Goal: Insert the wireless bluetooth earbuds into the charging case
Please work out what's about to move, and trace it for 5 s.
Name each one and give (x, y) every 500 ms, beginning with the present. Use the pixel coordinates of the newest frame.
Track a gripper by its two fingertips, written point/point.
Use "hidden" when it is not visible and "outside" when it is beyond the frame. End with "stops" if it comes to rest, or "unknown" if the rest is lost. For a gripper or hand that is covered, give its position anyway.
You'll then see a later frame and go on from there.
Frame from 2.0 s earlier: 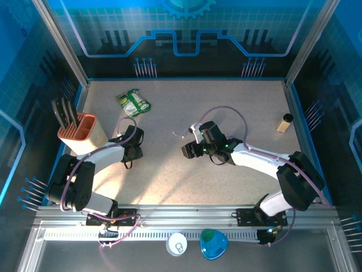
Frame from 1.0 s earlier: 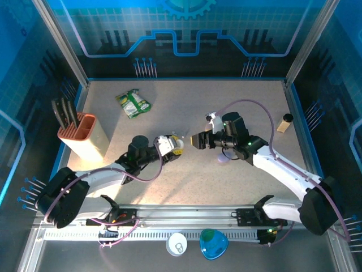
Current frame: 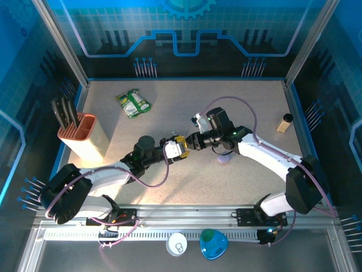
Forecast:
white charging case: (183, 145) (188, 140) (194, 135) (192, 139) (189, 143) (189, 142) (184, 140) (173, 141) stops
robot's left gripper: (185, 141)/(188, 150) (179, 131)/(190, 150) (180, 136)/(188, 152) (189, 142)/(190, 153) (191, 143)/(191, 151) (192, 145)/(191, 148) (188, 144)/(189, 147) (174, 143)/(174, 146) stops
robot's right gripper: (185, 144)/(187, 143) (197, 136)/(199, 135) (205, 128)/(206, 126) (196, 138)/(197, 136) (193, 143)/(193, 140) (192, 144)/(193, 137) (192, 134)/(198, 124) (190, 119)/(201, 116) (171, 132)/(181, 129) (171, 135)/(181, 132) (173, 136)/(182, 133)

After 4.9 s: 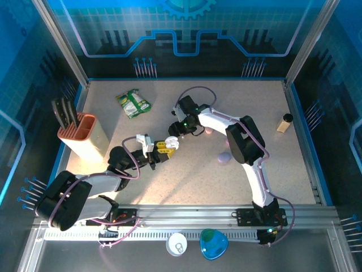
white charging case: (172, 143) (167, 139) (161, 136) (159, 136) (160, 137) (161, 138) (161, 138) (161, 138) (161, 138) (162, 138) (163, 135)
robot's left gripper: (173, 146)/(174, 148) (167, 140)/(168, 143) (162, 138)/(163, 140) (161, 138)/(162, 140) (162, 139)/(163, 141) (163, 140)/(164, 142) (163, 140)/(164, 142) (163, 140)/(164, 142) (163, 140)/(164, 143) (163, 141)/(164, 143) (165, 137)/(166, 139)
robot's right gripper: (172, 136)/(182, 132) (177, 141)/(187, 137) (178, 139)/(188, 133) (179, 140)/(185, 136) (180, 141)/(184, 138) (180, 142)/(185, 139) (179, 141)/(187, 137) (180, 140)/(184, 137) (181, 141)/(184, 138) (181, 140)/(184, 139) (182, 125)/(184, 124)

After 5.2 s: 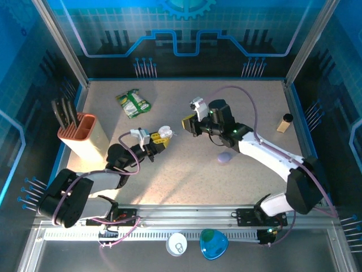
white charging case: (165, 133) (167, 131) (168, 131) (167, 130) (167, 129) (166, 128) (165, 127) (160, 126) (159, 127) (159, 130) (159, 131)
first white earbud: hidden hidden (171, 129) (169, 128) (168, 128) (168, 128) (167, 127) (162, 125) (161, 126) (162, 129) (162, 131)
robot's left gripper: (167, 135)/(168, 137) (169, 134)/(170, 136) (170, 134)/(171, 136) (169, 133)/(171, 135) (169, 131)/(170, 133) (169, 131)/(170, 133) (168, 131)/(170, 132) (161, 128)/(162, 130) (161, 130)/(162, 132) (161, 132)/(163, 134) (160, 134)/(162, 136)
robot's right gripper: (183, 121)/(185, 120) (178, 120)/(179, 118) (171, 125)/(172, 123) (170, 126)/(171, 124) (169, 127)/(170, 125) (168, 128)/(171, 124) (169, 128)/(175, 119) (182, 120)/(191, 117) (173, 132)/(182, 128) (172, 134)/(178, 131) (174, 133)/(177, 131)

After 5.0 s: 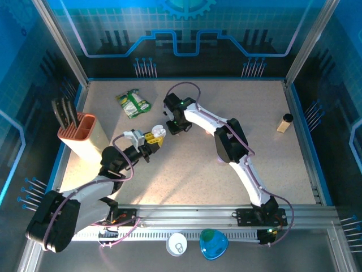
white charging case: (159, 131) (158, 132) (158, 133) (158, 133) (158, 133) (164, 133) (171, 134) (175, 133) (177, 132) stops
first white earbud: (162, 131) (161, 131) (161, 132) (161, 132) (161, 133) (167, 133) (174, 134) hidden hidden hidden hidden
second white earbud: (178, 134) (193, 152) (197, 161) (197, 161) (196, 161) hidden hidden hidden hidden hidden hidden
robot's left gripper: (160, 134)/(162, 136) (160, 135)/(161, 137) (160, 135)/(161, 137) (160, 136)/(161, 138) (160, 136)/(161, 138) (159, 134)/(160, 136) (171, 138)/(173, 140) (178, 135)/(180, 137) stops
robot's right gripper: (174, 133)/(177, 131) (190, 150)/(193, 149) (194, 160)/(199, 157) (194, 159)/(198, 156) (194, 159)/(197, 157) (191, 143)/(194, 141) (188, 132)/(191, 131) (183, 129)/(186, 127) (178, 130)/(181, 128) (178, 130)/(181, 129) (176, 132)/(182, 129)

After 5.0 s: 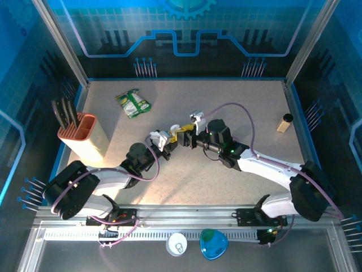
white charging case: (176, 130) (176, 131) (176, 131) (176, 131) (176, 131) (177, 134) (176, 136) (175, 135) (175, 137) (178, 142) (180, 146)
robot's left gripper: (176, 134)/(178, 135) (177, 134)/(179, 136) (177, 134)/(179, 136) (177, 134)/(179, 136) (177, 135)/(179, 136) (178, 136)/(179, 138) (178, 138)/(180, 140) (177, 139)/(178, 141) (176, 142)/(177, 144) (181, 153)/(181, 155) (181, 153)/(181, 157)
robot's right gripper: (176, 132)/(182, 129) (183, 129)/(187, 127) (182, 133)/(185, 131) (179, 134)/(184, 131) (178, 134)/(184, 131) (178, 132)/(187, 127) (171, 123)/(183, 118) (176, 131)/(187, 124) (185, 140)/(193, 129) (185, 152)/(187, 141) (183, 154)/(183, 150)

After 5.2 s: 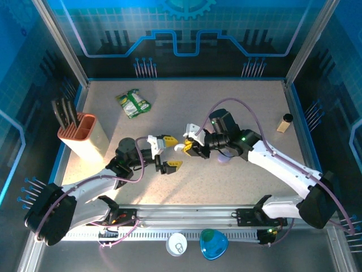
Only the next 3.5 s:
white charging case: (180, 148) (183, 147) (186, 147) stops
robot's left gripper: (178, 143)/(182, 162) (170, 141)/(179, 159) (168, 143)/(177, 161) (149, 131)/(165, 144) (121, 129)/(140, 132) (120, 125)/(139, 126) stops
robot's right gripper: (184, 149)/(185, 146) (194, 140)/(196, 139) (185, 143)/(188, 143) (200, 128)/(211, 127) (237, 132)/(257, 130) (242, 127)/(261, 128) (241, 126)/(260, 126) (233, 130)/(251, 127)

